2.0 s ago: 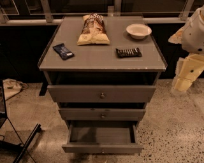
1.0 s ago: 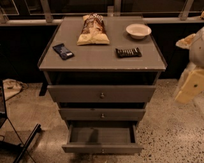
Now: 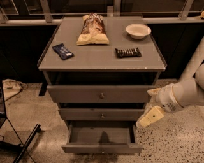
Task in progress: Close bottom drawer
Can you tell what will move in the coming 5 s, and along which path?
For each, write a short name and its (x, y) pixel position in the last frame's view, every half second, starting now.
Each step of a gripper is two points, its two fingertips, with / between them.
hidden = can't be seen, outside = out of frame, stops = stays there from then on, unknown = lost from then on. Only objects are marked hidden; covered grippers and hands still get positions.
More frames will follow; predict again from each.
robot gripper: (148, 92)/(137, 125) (143, 99)/(136, 120) (139, 107)/(137, 111) (138, 114)/(137, 116) (133, 122)/(133, 124) (128, 128)/(129, 131) (126, 132)/(127, 135) (126, 134)/(127, 137) (125, 136)/(126, 139) (124, 139)/(124, 141) (124, 140)/(124, 143)

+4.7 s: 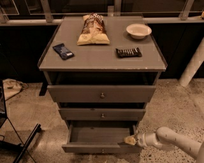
grey wooden drawer: (103, 136) (103, 136) (103, 136) (103, 136) (103, 135) (102, 135) (102, 134) (102, 132) (102, 130) (102, 128) (102, 126)
robot gripper: (124, 139)/(125, 141) (123, 141)/(124, 144) (122, 145)/(123, 147) (122, 147)/(123, 149) (122, 147)/(123, 150) (122, 147)/(123, 150) (122, 147)/(123, 150) (121, 147)/(122, 150) (121, 145)/(121, 148) (120, 143)/(121, 145) (120, 140)/(120, 143)

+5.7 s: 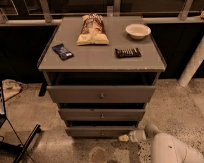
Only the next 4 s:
robot gripper: (119, 137)/(119, 140) (118, 135)/(119, 137) (118, 132)/(119, 135) (118, 132)/(119, 134) (119, 134)/(120, 137) (121, 142)/(122, 145) (121, 145)/(122, 147) (119, 146)/(120, 148) (117, 148)/(118, 149)

